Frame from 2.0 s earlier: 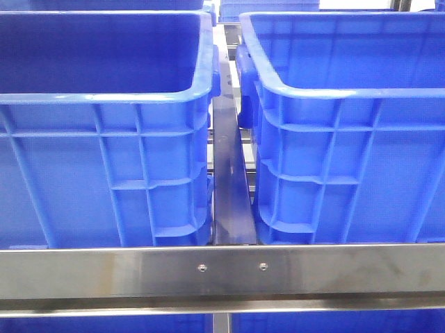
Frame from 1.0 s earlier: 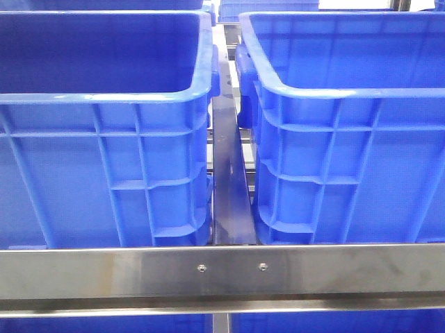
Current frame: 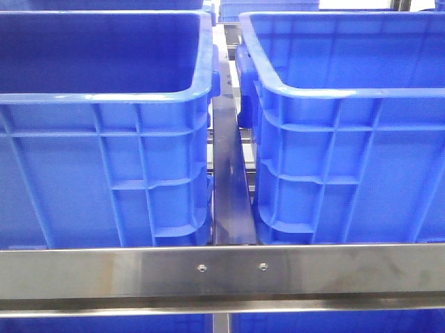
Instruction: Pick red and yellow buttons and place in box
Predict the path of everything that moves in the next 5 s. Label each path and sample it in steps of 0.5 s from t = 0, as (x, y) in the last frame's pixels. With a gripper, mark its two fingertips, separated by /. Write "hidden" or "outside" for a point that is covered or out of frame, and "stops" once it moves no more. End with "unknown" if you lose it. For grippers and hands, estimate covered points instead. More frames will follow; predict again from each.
yellow push button: hidden hidden hidden hidden hidden hidden (4, 79) (74, 25) (121, 3) (195, 3) (225, 1)
left gripper: outside outside outside (11, 111)/(0, 117) (8, 133)/(0, 137) (0, 132)/(0, 136) (7, 87)/(0, 93) (75, 15)/(68, 33) (124, 0)/(116, 7) (197, 0)/(188, 7) outside

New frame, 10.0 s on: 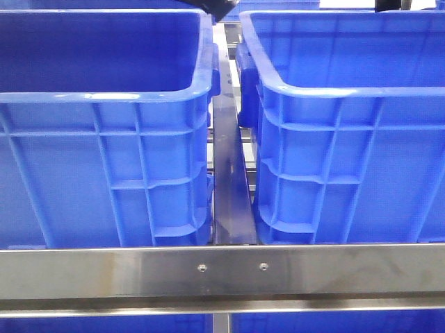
yellow push button: (225, 1) (244, 1) (338, 8) (391, 21) (387, 36) (361, 71) (354, 93) (354, 99) stops
right gripper: outside outside outside outside (386, 8)/(385, 7) (354, 47)/(352, 40) (345, 71)/(343, 64) (341, 76)/(339, 68) (341, 74)/(340, 66) (343, 69)/(342, 62) outside

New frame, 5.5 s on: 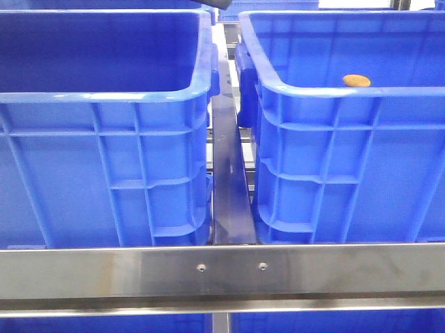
red push button: hidden hidden hidden hidden hidden hidden hidden hidden (54, 100) (90, 43) (174, 16)
left gripper: (238, 0)/(227, 3) (238, 0)/(227, 3) (189, 0)/(168, 1) (110, 21)/(64, 30) (81, 52)/(26, 61) (67, 84)/(7, 90) (67, 120)/(11, 125) (60, 131)/(25, 135) (55, 113)/(33, 117) (97, 40)/(81, 51) (182, 4)/(165, 17)

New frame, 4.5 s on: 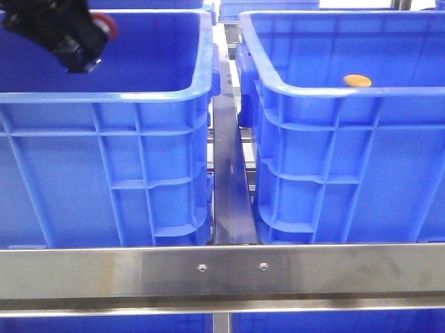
red push button: (90, 43) (174, 16) (200, 6) (203, 5) (203, 4) (203, 4) (203, 4) (203, 4) (202, 1) hidden hidden
left gripper: (97, 40)/(81, 51) (182, 4)/(165, 17) (206, 0)/(195, 8) (208, 0)/(197, 7) (209, 0)/(197, 5) (209, 0)/(197, 5) (209, 0)/(197, 5) (209, 0)/(197, 5) (210, 0)/(200, 1) (217, 0)/(191, 18) (217, 0)/(192, 14)
right gripper: outside outside outside outside outside (263, 6)/(264, 0) (253, 3)/(254, 0) (240, 0)/(242, 0) (233, 0)/(234, 0) (229, 0)/(231, 0) outside

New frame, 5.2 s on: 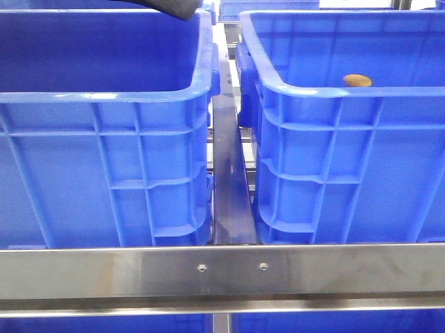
red push button: hidden (429, 32) (442, 55) (432, 76) (421, 98) (419, 102) stops
left gripper: (217, 0)/(192, 12) (217, 0)/(192, 12) (217, 0)/(192, 12) (217, 0)/(192, 12) (217, 0)/(192, 12) (218, 0)/(193, 8) (219, 0)/(195, 3) (214, 0)/(189, 0) (169, 0)/(142, 2) (115, 0)/(85, 4) outside
right gripper: outside outside (441, 25)/(439, 17) (427, 46)/(425, 38) (410, 72)/(408, 65) (414, 63)/(412, 55) (424, 44)/(422, 36) (430, 33)/(428, 24) outside outside outside

